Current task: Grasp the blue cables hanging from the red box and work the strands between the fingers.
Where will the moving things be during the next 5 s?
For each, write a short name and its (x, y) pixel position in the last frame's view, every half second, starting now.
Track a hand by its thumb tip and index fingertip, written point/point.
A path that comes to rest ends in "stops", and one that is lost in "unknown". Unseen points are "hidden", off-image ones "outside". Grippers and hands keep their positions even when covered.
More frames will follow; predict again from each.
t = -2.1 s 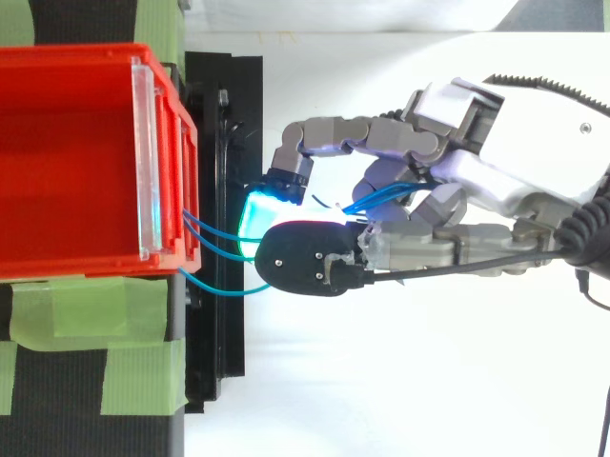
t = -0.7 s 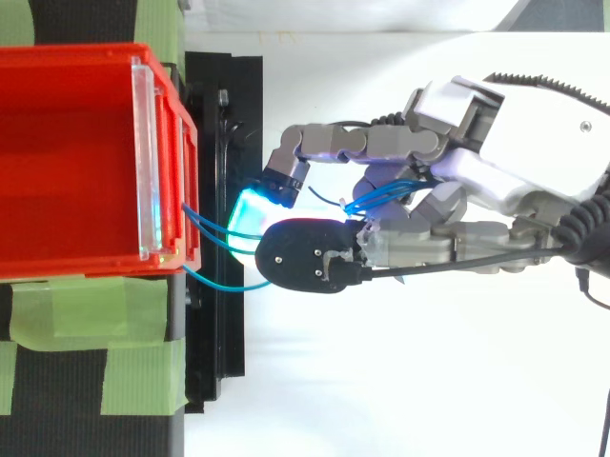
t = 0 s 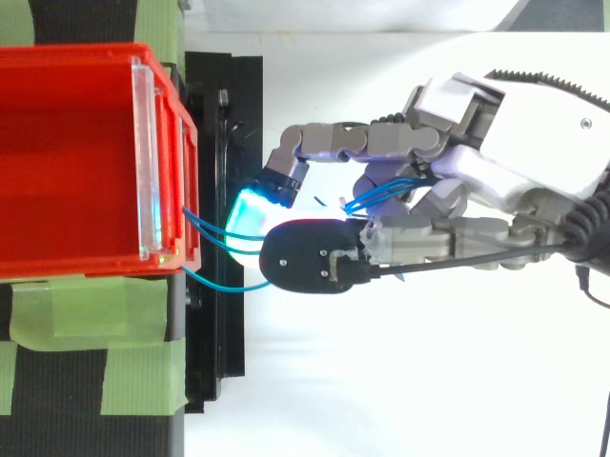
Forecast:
blue cable bundle: (290, 232) (291, 230) (293, 233) (294, 241) (292, 236) (292, 221) stops
robot hand: (264, 257)/(241, 262) (267, 279)/(236, 257) (280, 302)/(250, 269) (283, 303)/(260, 282) (276, 289)/(252, 277) (267, 264)/(235, 259) (267, 263)/(236, 258) (267, 263)/(237, 258) (268, 264)/(237, 259) (270, 271)/(229, 253) (271, 273)/(222, 246)

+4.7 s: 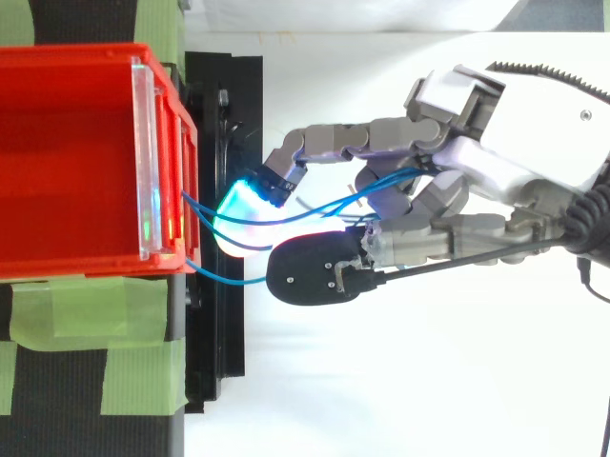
blue cable bundle: (292, 221) (293, 218) (294, 208) (294, 208) (294, 209) (296, 209) (297, 205) (299, 200) (301, 182) (299, 177) (303, 184)
robot hand: (271, 274)/(225, 250) (271, 272)/(219, 243) (269, 248)/(237, 249) (268, 248)/(238, 248) (275, 263)/(244, 249) (287, 267)/(247, 245) (297, 257)/(253, 245) (308, 248)/(264, 249) (295, 217)/(264, 214) (265, 204)/(240, 194) (279, 239)/(244, 191)

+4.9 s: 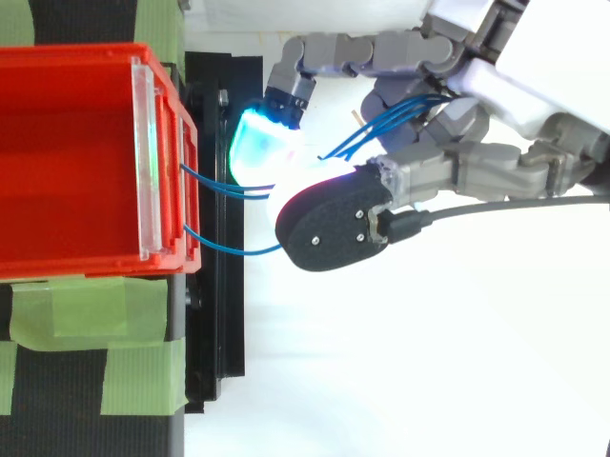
blue cable bundle: (303, 180) (304, 198) (305, 216) (306, 228) (305, 229) (306, 224) (307, 220) (307, 221) (303, 226) (299, 231) (298, 242)
robot hand: (281, 235)/(244, 187) (269, 256)/(243, 211) (258, 276)/(242, 235) (248, 287)/(241, 252) (245, 275)/(242, 253) (247, 269)/(236, 245) (249, 264)/(222, 236) (251, 271)/(217, 238) (252, 274)/(211, 245) (252, 277)/(205, 252) (258, 288)/(213, 267)

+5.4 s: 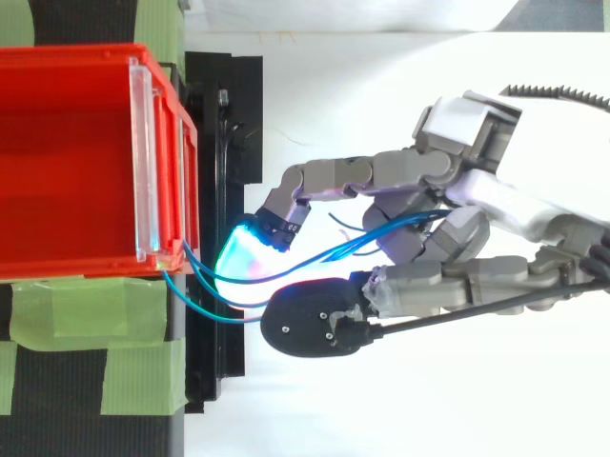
blue cable bundle: (295, 271) (306, 243) (314, 204) (321, 176) (331, 164) (346, 151) (355, 157) (354, 185) (354, 213) (355, 234) (356, 249)
robot hand: (266, 323)/(229, 300) (276, 298)/(243, 286) (289, 258)/(253, 239) (298, 217)/(261, 203) (303, 189)/(266, 183) (330, 177)/(284, 157) (343, 188)/(299, 172) (347, 224)/(301, 206) (361, 264)/(302, 237) (383, 291)/(320, 262) (378, 296)/(333, 283)

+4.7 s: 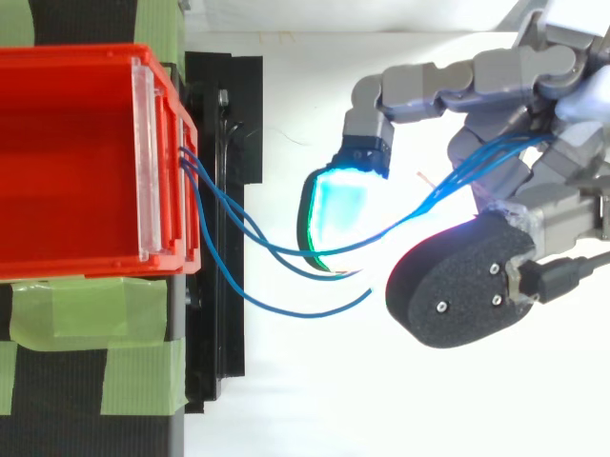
blue cable bundle: (356, 242) (356, 254) (355, 260) (352, 265) (348, 272) (350, 279) (352, 278) stops
robot hand: (394, 301)/(329, 271) (368, 292)/(336, 290) (360, 305)/(339, 295) (359, 318)/(338, 302) (359, 332)/(335, 312) (367, 343)/(346, 318) (373, 341)/(353, 315) (379, 339)/(359, 313) stops

